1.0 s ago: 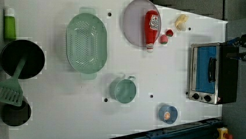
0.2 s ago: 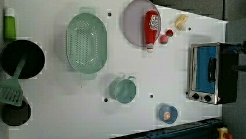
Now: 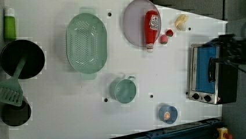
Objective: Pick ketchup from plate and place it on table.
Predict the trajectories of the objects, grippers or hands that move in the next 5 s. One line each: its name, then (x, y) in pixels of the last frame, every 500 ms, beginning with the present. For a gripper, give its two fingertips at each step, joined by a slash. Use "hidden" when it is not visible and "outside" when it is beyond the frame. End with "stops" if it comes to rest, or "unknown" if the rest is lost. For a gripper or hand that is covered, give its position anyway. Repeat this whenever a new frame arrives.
red plush ketchup bottle: (151, 29) (151, 29) (151, 29) (151, 29) (151, 30) (152, 29) (154, 29) (183, 31) (210, 40) (209, 62) (180, 75)
black two-finger gripper: (203, 45)/(213, 60) (167, 50)/(180, 57) (158, 44)/(170, 49) (150, 38)/(164, 43) (143, 33)/(157, 37) (143, 29)/(155, 32) (145, 28)/(156, 31) (173, 28)/(184, 31) (200, 36)/(211, 39) (199, 58)/(209, 61) (171, 72)/(182, 74)

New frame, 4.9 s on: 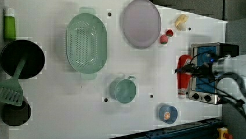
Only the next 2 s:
red plush ketchup bottle: (184, 74) (169, 76) (163, 76) (157, 77) (153, 77)
black two-finger gripper: (175, 71)/(186, 73) (162, 73)/(172, 75) (185, 61)/(195, 69) (208, 50)/(217, 63) (221, 44)/(229, 60)

